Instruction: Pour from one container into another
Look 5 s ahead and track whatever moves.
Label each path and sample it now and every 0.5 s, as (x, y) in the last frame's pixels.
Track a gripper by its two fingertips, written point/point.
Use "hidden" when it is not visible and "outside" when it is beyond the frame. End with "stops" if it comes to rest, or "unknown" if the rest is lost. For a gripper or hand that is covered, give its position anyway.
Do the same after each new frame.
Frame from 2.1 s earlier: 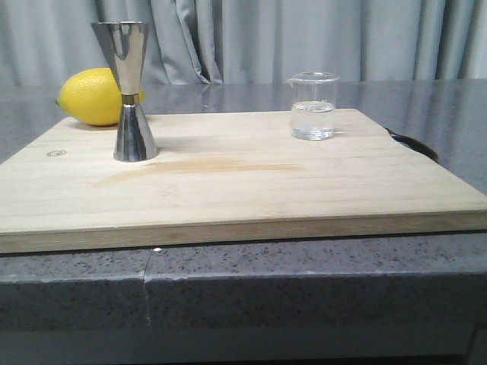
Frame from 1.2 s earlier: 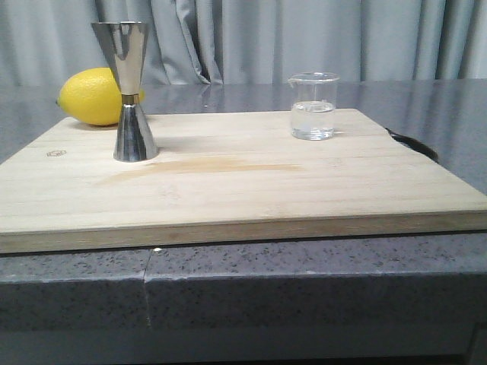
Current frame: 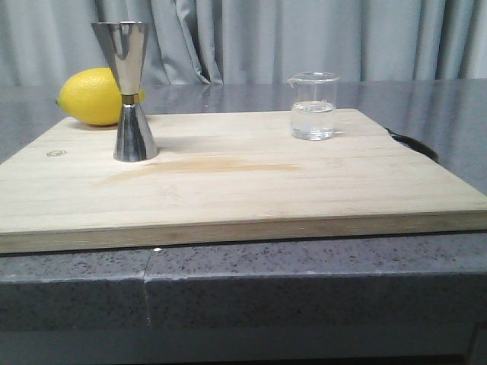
robot's left gripper: outside outside outside outside outside outside outside outside (17, 79)/(54, 79) (79, 105)/(114, 108) (122, 107)/(158, 109)
robot's right gripper: outside outside outside outside outside outside outside outside outside (412, 93)/(465, 90) (408, 99)/(461, 96)

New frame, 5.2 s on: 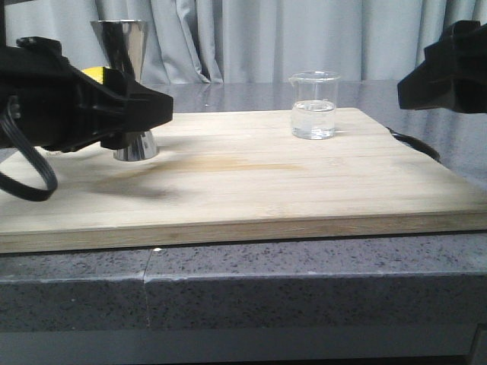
steel double-cone jigger: (126, 90) (127, 90) (134, 90) (141, 89) (150, 84) (167, 59) (173, 47) (173, 48) (173, 49) (173, 55) (173, 60)
small glass beaker: (314, 106) (314, 106) (314, 106) (314, 106) (314, 106) (314, 106) (314, 106) (314, 106) (314, 106) (310, 103) (309, 74)
robot's left gripper: (131, 106)/(167, 108) (129, 110)/(164, 110) (137, 106)/(155, 106) (143, 95)/(156, 95) (168, 102)/(181, 102) (185, 68)/(197, 67) (192, 61)/(203, 59) (192, 61)/(204, 60) (192, 62)/(204, 61) (190, 68)/(202, 67) (190, 73)/(201, 72)
robot's right gripper: (408, 95)/(461, 92) (407, 94)/(460, 90) (407, 93)/(460, 90) (395, 99)/(448, 95) (350, 106)/(401, 96) (347, 99)/(398, 90) (313, 102)/(360, 92) (290, 108)/(334, 98) (286, 110)/(330, 100) (290, 117)/(323, 111) (292, 102)/(325, 96)

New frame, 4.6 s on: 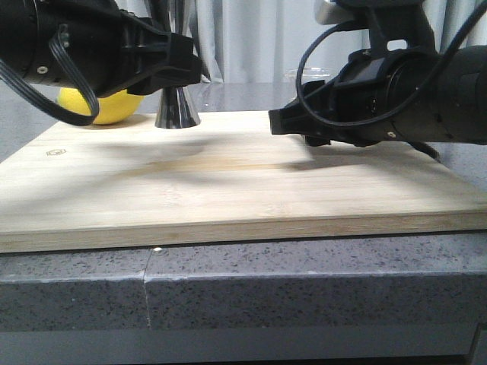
steel double-cone jigger: (173, 58) (173, 60) (179, 65) (198, 75) (204, 77) stops
small glass beaker: (309, 102) (310, 65) (299, 32) hidden hidden hidden hidden hidden hidden hidden hidden
robot's left gripper: (190, 71)/(201, 70) (190, 73)/(201, 73) (197, 78)/(208, 77) (222, 85)/(233, 85) stops
robot's right gripper: (290, 114)/(323, 108) (291, 90)/(325, 84) (286, 37)/(320, 27) outside outside outside outside outside outside outside outside

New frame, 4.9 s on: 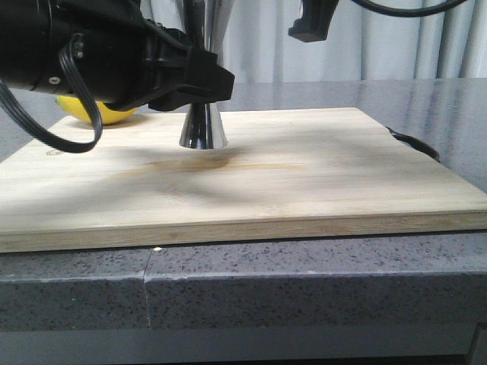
small glass beaker: hidden hidden hidden hidden hidden hidden hidden (295, 21) (311, 50) (323, 82) (320, 100)
robot's right gripper: outside outside outside outside outside outside outside (281, 4)/outside (304, 62)/(335, 53) (309, 96)/(340, 88) (304, 113)/(335, 105)

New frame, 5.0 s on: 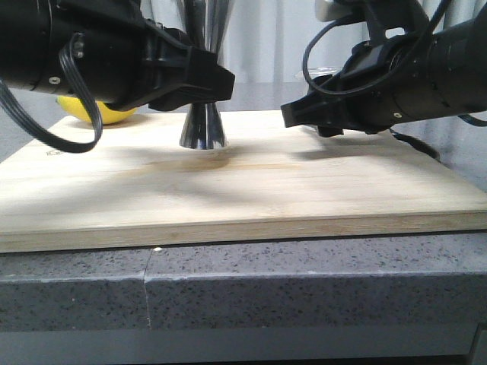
steel double-cone jigger: (204, 78) (204, 78) (204, 78) (204, 78) (189, 67) (174, 56) (176, 64) (186, 79) (191, 85) (193, 86) (195, 87)
robot's left gripper: (224, 86)/(235, 86) (224, 86)/(235, 86) (224, 86)/(235, 86) (224, 86)/(235, 86) (191, 75)/(201, 75) (184, 62)/(194, 61) (193, 72)/(203, 72) (207, 96)/(216, 95) (208, 94)/(218, 94) (214, 97)/(223, 98) (216, 98)/(226, 99)
robot's right gripper: (304, 113)/(335, 105) (303, 112)/(334, 104) (300, 122)/(335, 113) (299, 99)/(345, 89) (314, 43)/(366, 39) outside outside outside outside outside outside

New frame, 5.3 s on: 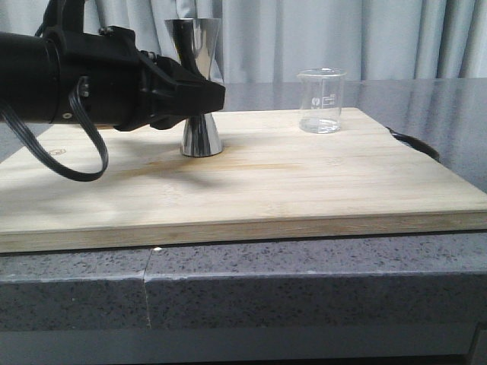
robot's left gripper: (216, 98)/(227, 99) (213, 100)/(236, 102) (207, 106)/(236, 110) (187, 95)/(217, 97) outside outside stops

